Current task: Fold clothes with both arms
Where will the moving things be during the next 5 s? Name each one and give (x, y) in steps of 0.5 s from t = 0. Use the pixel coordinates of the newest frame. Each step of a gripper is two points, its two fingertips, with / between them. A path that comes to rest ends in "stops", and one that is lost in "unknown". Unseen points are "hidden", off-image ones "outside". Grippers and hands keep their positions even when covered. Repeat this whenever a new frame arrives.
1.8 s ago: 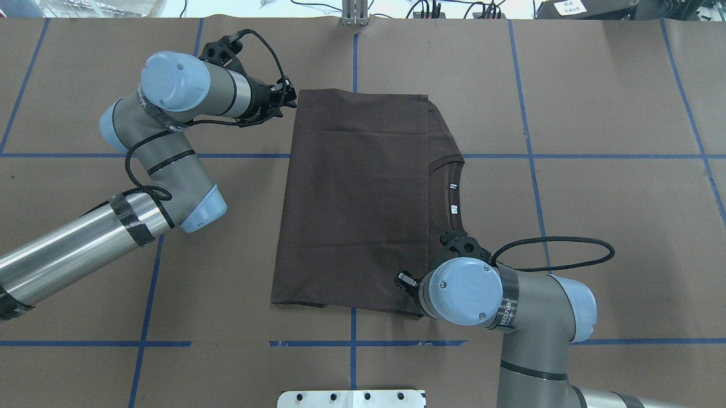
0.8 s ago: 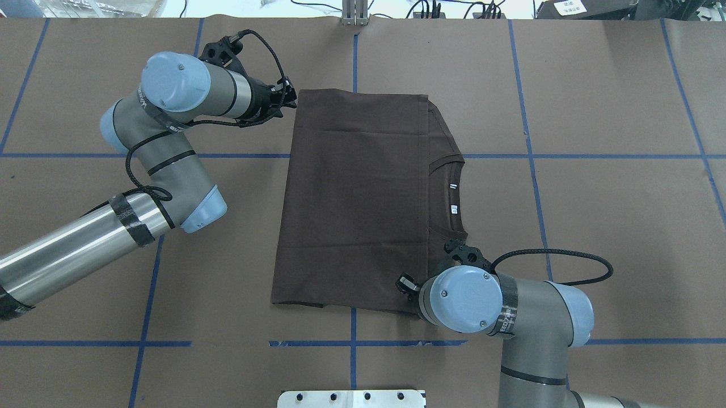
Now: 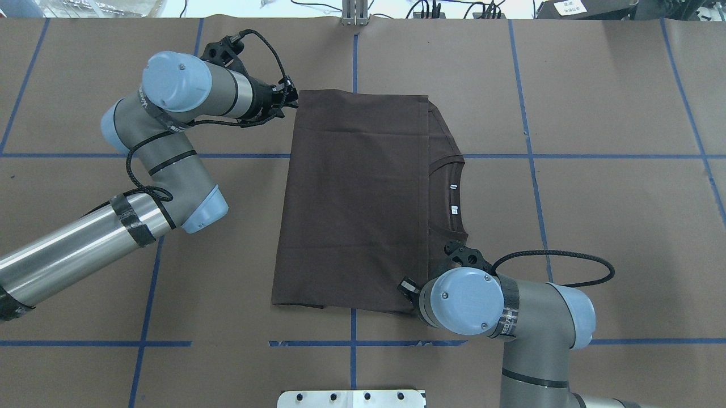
dark brown T-shirt: (366, 203) (368, 205) (369, 206) (370, 207) (371, 207) (371, 207) (371, 222) (371, 216) (371, 201) (373, 192) (372, 186)
robot's left gripper: (283, 113)/(296, 104) (278, 144)/(293, 132) (281, 252)/(297, 238) (277, 304)/(294, 289) (277, 312)/(293, 299) (285, 306)/(287, 304) (288, 310)/(289, 309) (289, 312)/(290, 311) (283, 243)/(283, 242) (282, 191)/(282, 190) (280, 149)/(280, 148)
robot's right gripper: (422, 305)/(423, 306) (426, 307)/(427, 308) (430, 307)/(431, 308) (431, 308)/(432, 309) (430, 308)/(431, 309) (430, 308)/(431, 309) (430, 311)/(431, 312) (440, 295)/(442, 296) (430, 221)/(431, 222) (426, 180)/(427, 181) (418, 149)/(419, 150)

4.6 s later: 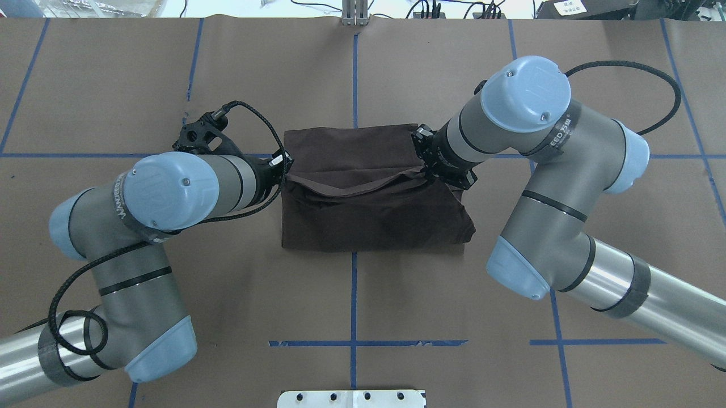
robot's left gripper: (280, 178)/(281, 177) (279, 139)/(280, 138) (262, 111)/(279, 100) (215, 127)/(253, 113) (75, 94)/(116, 101) outside outside outside outside outside outside
robot's right gripper: (425, 172)/(426, 173) (415, 140)/(416, 141) (419, 87)/(435, 99) (473, 84)/(507, 104) (601, 84)/(639, 94) (707, 104)/outside outside outside stops

